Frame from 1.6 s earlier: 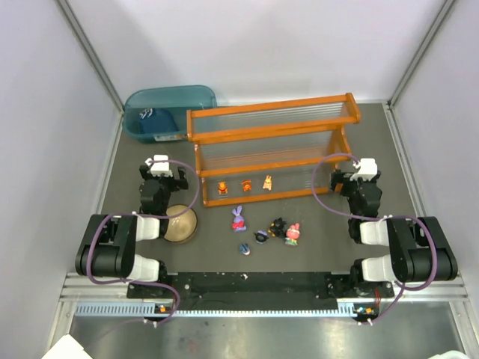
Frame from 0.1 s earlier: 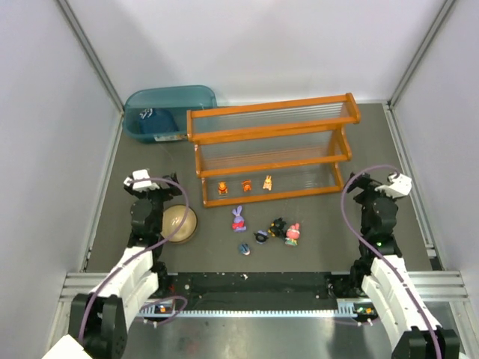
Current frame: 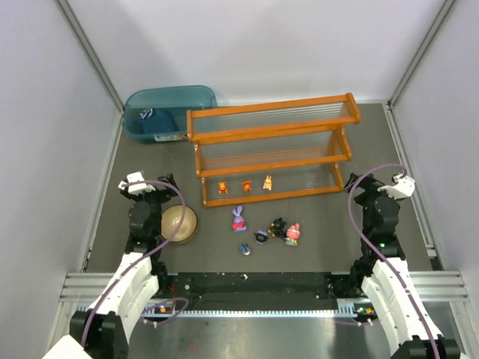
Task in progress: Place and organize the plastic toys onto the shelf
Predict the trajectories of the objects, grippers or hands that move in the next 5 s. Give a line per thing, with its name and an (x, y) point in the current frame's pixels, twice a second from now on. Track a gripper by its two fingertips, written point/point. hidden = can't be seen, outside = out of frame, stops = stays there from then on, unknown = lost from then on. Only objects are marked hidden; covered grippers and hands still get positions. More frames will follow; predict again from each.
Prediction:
robot's left gripper: (145, 179)/(170, 173) (146, 187)/(169, 177) (155, 187)/(177, 181) (157, 185)/(180, 180) (159, 186)/(182, 181) (163, 187)/(185, 183) stops
robot's right gripper: (353, 174)/(376, 186) (334, 188)/(355, 200) (313, 203)/(335, 211) (300, 219)/(320, 224) (291, 229)/(312, 232) (290, 230)/(312, 235) (288, 234)/(310, 239) (285, 232)/(306, 237) (285, 233)/(303, 238) (289, 237)/(303, 240) (286, 236)/(299, 240)

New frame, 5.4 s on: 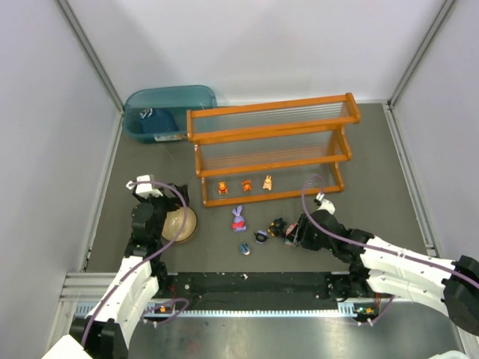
pink bunny figurine: (293, 234) (296, 234) (298, 232) (296, 232) (292, 236) (285, 237) (283, 240) (280, 243) (279, 246) (280, 249) (281, 252)
robot's left gripper: (163, 187)/(185, 184) (165, 187)/(187, 184) (180, 187)/(199, 186) (185, 194)/(202, 194) (196, 205)/(210, 210) (205, 212)/(220, 219) (221, 214)/(236, 223) (239, 223)/(252, 234) (244, 223)/(257, 234) (243, 227)/(256, 238) (242, 229)/(255, 240)
robot's right gripper: (287, 238)/(297, 240) (289, 239)/(295, 240) (296, 239)/(302, 239) (296, 238)/(302, 237) (288, 247)/(294, 245) (283, 246)/(288, 244) (283, 248)/(288, 245) (280, 252)/(283, 249) (279, 254)/(283, 251) (280, 257)/(283, 254) (282, 260)/(285, 257)

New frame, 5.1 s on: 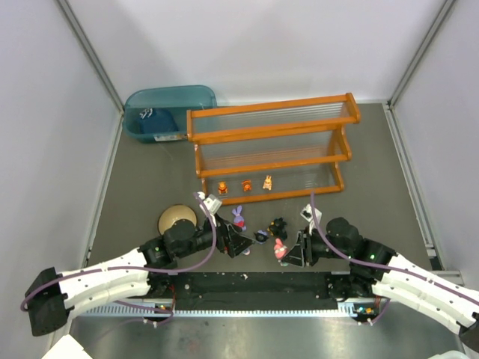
pink bunny figurine: (281, 252) (280, 255) (278, 260) (277, 261) (276, 262) (276, 264) (275, 264) (274, 262) (273, 259) stops
robot's left gripper: (242, 229)/(255, 240) (244, 232)/(256, 243) (248, 239)/(259, 249) (255, 247)/(265, 260) (259, 246)/(269, 259) (260, 247)/(269, 260) (260, 248)/(269, 260) (261, 247)/(270, 260) (263, 249)/(271, 262) (264, 249)/(273, 263) (268, 250)/(275, 262)
robot's right gripper: (282, 260)/(285, 257) (281, 263)/(284, 260) (278, 269)/(282, 266) (277, 270)/(279, 267) (277, 270)/(280, 267) (277, 274)/(280, 270) (276, 272)/(279, 269) (274, 270)/(277, 267) (273, 269)/(276, 265) (273, 267)/(275, 264) (271, 267)/(272, 263)

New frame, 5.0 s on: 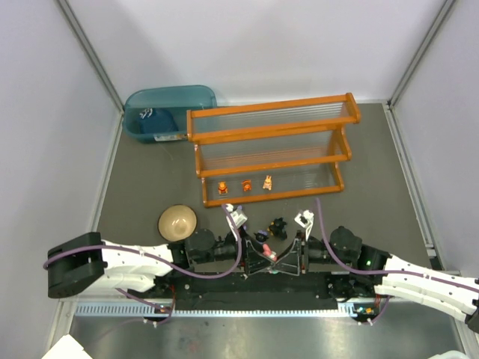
pink bunny figurine: (271, 257) (271, 258) (272, 259) (269, 253) (265, 246) (262, 245) (261, 245) hidden (260, 242) (266, 241) (269, 246)
robot's left gripper: (267, 250)/(275, 262) (271, 256)/(274, 263) (271, 257)/(275, 264) (268, 250)/(272, 257) (260, 242)/(268, 246) (256, 240)/(265, 242) (254, 242)/(263, 244) (255, 243)/(264, 245) (256, 242)/(265, 243) (254, 235)/(263, 239) (254, 234)/(263, 239)
robot's right gripper: (271, 267)/(272, 263) (271, 268)/(273, 264) (272, 270)/(275, 264) (272, 267)/(277, 259) (272, 259)/(277, 251) (265, 261)/(273, 250) (262, 253)/(275, 240) (259, 256)/(267, 246) (260, 253)/(265, 246) (268, 252)/(272, 245) (271, 256)/(274, 250)

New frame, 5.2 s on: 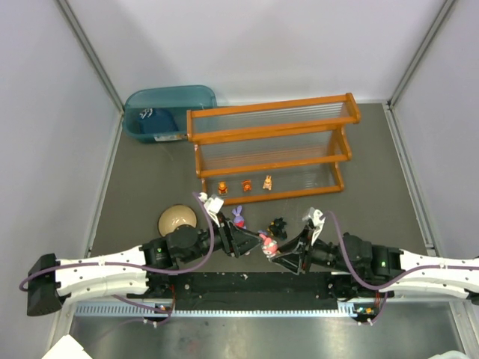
pink bunny figurine: (269, 248) (268, 251) (269, 251) (269, 252) (267, 254) (265, 254) (253, 244) (246, 238) (244, 237) hidden hidden
robot's left gripper: (255, 234)/(262, 239) (260, 235)/(263, 237) (260, 235)/(263, 238) (264, 235)/(265, 236) (263, 236)/(264, 237) (258, 239)/(260, 240) (248, 226)/(250, 227) (239, 225)/(242, 226) stops
robot's right gripper: (271, 257)/(274, 251) (270, 260)/(272, 253) (270, 259)/(273, 253) (271, 258)/(273, 252) (271, 258)/(274, 250) (270, 256)/(279, 241) (256, 247)/(271, 233) (249, 239)/(266, 227) (240, 237)/(257, 227) (239, 236)/(253, 228) (237, 235)/(248, 229)

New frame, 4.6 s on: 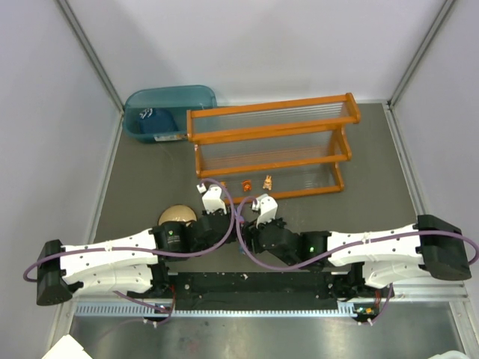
pink bunny figurine: hidden hidden hidden (263, 225) (292, 212) (308, 203) (301, 199) (295, 193) (291, 186) (291, 183) (290, 181)
robot's left gripper: (237, 225)/(240, 225) (236, 224)/(239, 224) (232, 223)/(240, 223) (218, 217)/(240, 216) (213, 218)/(236, 217) (212, 219)/(234, 218) (209, 219)/(230, 218) (207, 218)/(227, 217) (204, 217)/(224, 216) stops
robot's right gripper: (238, 236)/(252, 227) (237, 235)/(248, 229) (238, 235)/(247, 230) (260, 228)/(268, 223) (293, 211)/(303, 208) (303, 203)/(312, 201) (297, 199)/(307, 196) (292, 195)/(300, 191) (287, 186)/(296, 183) (287, 183)/(296, 181) (287, 181)/(295, 179)

